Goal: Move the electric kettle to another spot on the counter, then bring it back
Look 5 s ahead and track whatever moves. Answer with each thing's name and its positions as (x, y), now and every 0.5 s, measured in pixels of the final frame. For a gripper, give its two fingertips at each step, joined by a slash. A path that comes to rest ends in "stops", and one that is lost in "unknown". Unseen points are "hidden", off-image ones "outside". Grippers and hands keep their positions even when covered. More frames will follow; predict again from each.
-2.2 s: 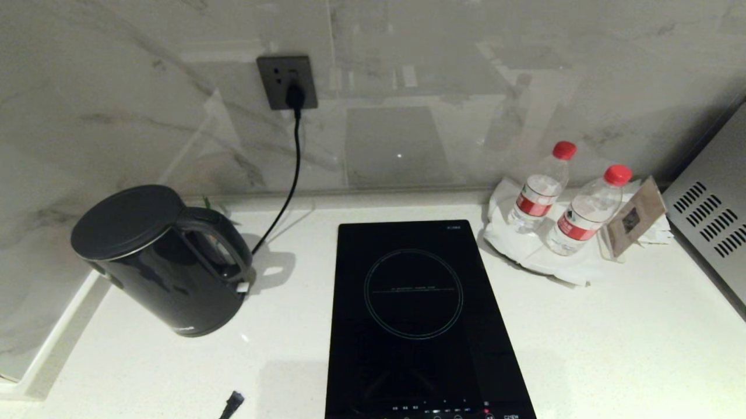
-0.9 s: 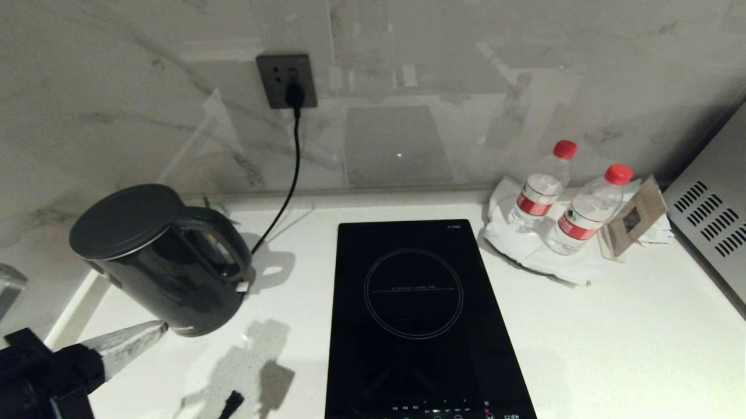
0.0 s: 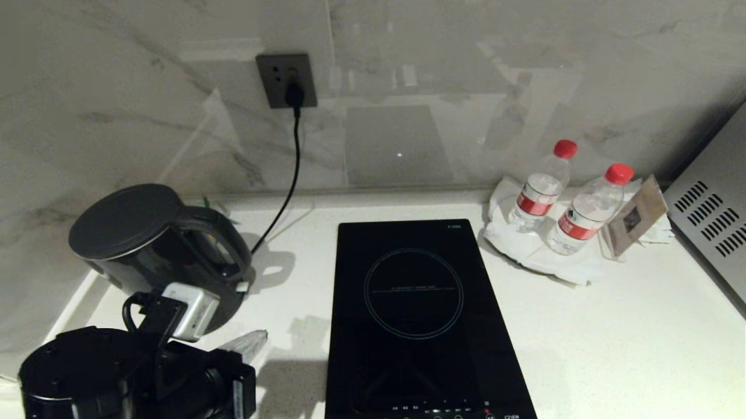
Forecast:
robot's left gripper: (265, 324)/(267, 325) (293, 306)/(295, 306) (298, 291)/(299, 292) (279, 293)/(304, 297) (270, 281)/(314, 285) (252, 275)/(305, 278) (247, 276)/(302, 279) (249, 281)/(304, 284) (247, 278)/(302, 281) (244, 276)/(302, 279) (241, 301)/(299, 306)

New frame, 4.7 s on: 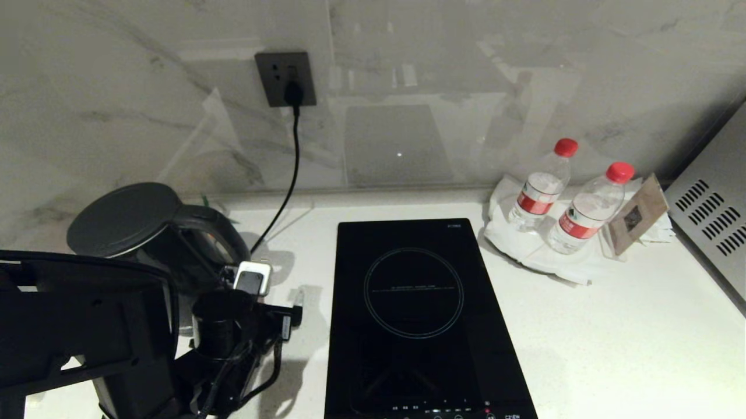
robot's left gripper: (244, 283)/(302, 287) (243, 306)/(301, 311) (253, 304)/(309, 309) (257, 299)/(311, 303) (252, 292)/(306, 294) (249, 286)/(303, 288) (248, 282)/(303, 284) (247, 285)/(302, 287) (245, 300)/(301, 303) (228, 290)/(290, 290) (216, 267)/(282, 266)

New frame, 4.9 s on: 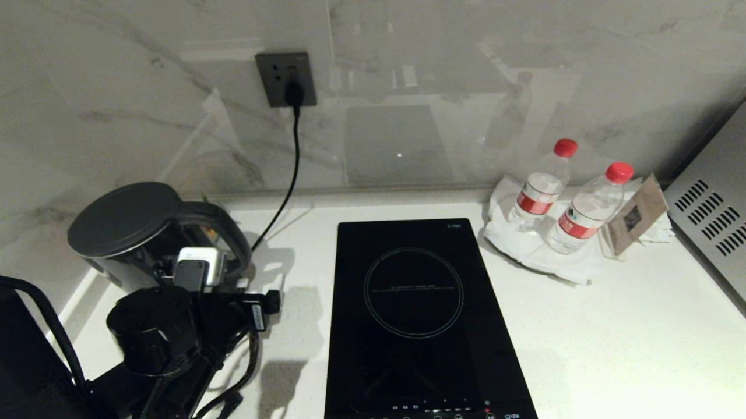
black electric kettle: (163, 257) (163, 257) (163, 257) (161, 257) (155, 255) (154, 255) (156, 255) (158, 256) (160, 254) (159, 248) (159, 242)
robot's left gripper: (216, 270)/(282, 268) (217, 248)/(284, 246) (219, 232)/(285, 229) (214, 213)/(278, 208) (207, 212)/(271, 206) (207, 214)/(271, 208) (209, 217)/(273, 211) (214, 220)/(269, 215) (236, 218)/(249, 217) (234, 214)/(248, 212) (228, 197)/(243, 195)

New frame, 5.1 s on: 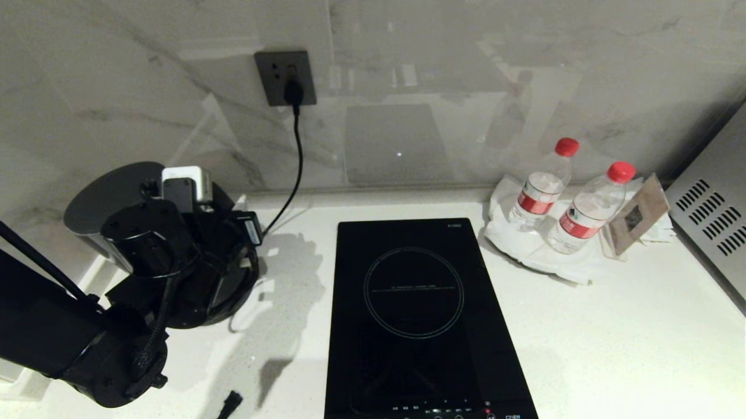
black electric kettle: (159, 241) (146, 230) (130, 235) (111, 252) (107, 261) (104, 267) (103, 268) (100, 279) (92, 309) (81, 338) (74, 346)
robot's left gripper: (226, 194)/(241, 193) (219, 184)/(234, 183) (196, 185)/(214, 184) (183, 210)/(202, 210) (179, 218)/(198, 218) (178, 216)/(197, 217) (178, 217)/(197, 217) (179, 218)/(198, 218) (175, 256)/(194, 257) (143, 282)/(163, 281) (140, 287)/(160, 286)

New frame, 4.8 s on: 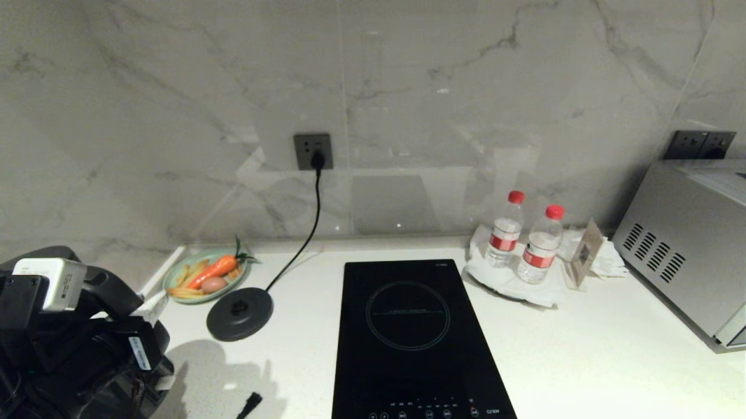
black electric kettle: (75, 345) (74, 347) (75, 343) (76, 342) (84, 330) (97, 318) (114, 308) (131, 298) (177, 284) (207, 290) (222, 300)
robot's left gripper: (140, 286)/(160, 285) (138, 288)/(158, 288) (138, 288)/(158, 287) (137, 283)/(157, 282) (139, 273)/(159, 272) (148, 265)/(168, 264) (151, 261)/(171, 260) (177, 245)/(196, 245) (230, 229)/(245, 228) (262, 242)/(275, 242) (272, 259)/(284, 260)

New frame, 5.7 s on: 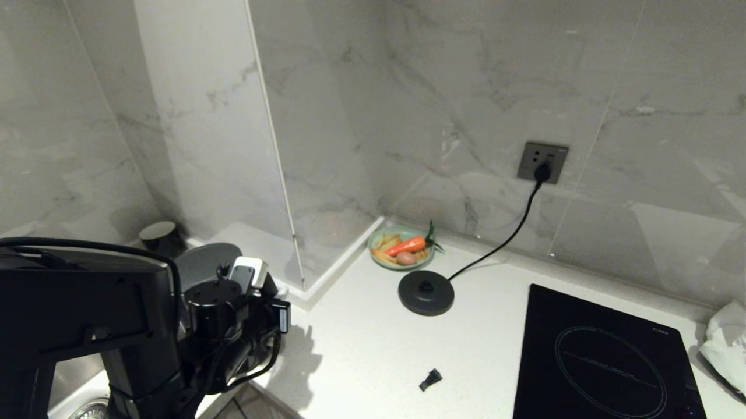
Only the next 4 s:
black electric kettle: (224, 311) (234, 309) (238, 306) (239, 302) (242, 292) (248, 292) (240, 289) stops
robot's left gripper: (273, 281)/(285, 282) (289, 283)/(299, 284) (294, 275)/(304, 276) (292, 278)/(303, 280) (296, 259)/(306, 260) (297, 264)/(307, 266) (286, 268)/(295, 269) stops

